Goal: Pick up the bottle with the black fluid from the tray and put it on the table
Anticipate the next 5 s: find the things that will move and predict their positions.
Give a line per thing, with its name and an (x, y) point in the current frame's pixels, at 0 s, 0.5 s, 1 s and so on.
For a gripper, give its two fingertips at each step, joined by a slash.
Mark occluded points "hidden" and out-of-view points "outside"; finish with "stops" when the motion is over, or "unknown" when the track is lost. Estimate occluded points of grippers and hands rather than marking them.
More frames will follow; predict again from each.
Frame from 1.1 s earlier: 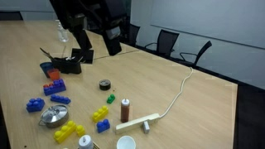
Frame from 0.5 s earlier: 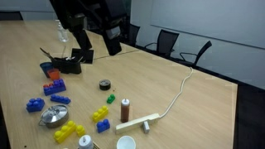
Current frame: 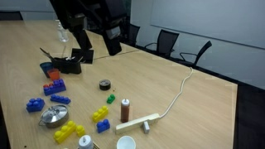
gripper: (115, 53)/(88, 50) (115, 53)/(88, 50) (115, 53)/(88, 50) (115, 53)/(88, 50) (115, 53)/(88, 50) (108, 55)/(84, 52) (102, 62)/(83, 56) (102, 65)/(83, 59) (92, 107)/(77, 94) (87, 116)/(74, 101) (90, 129)/(77, 113)

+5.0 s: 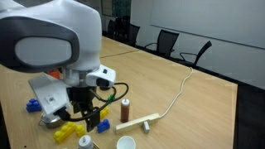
squeeze bottle with black fluid: (86, 144) (86, 144) (86, 144) (88, 144) (91, 142) (93, 124) (89, 102) (85, 99) (83, 100) (82, 105) (81, 106)
gripper: (90, 129)/(77, 113) (91, 147)/(80, 130) outside/(80, 136) (91, 147)/(86, 138) (92, 145)/(87, 135) (94, 116)/(88, 109) (91, 89)/(83, 86) (87, 87)/(78, 86) (87, 95)/(78, 95) (87, 99)/(77, 99) (95, 96)/(79, 95)

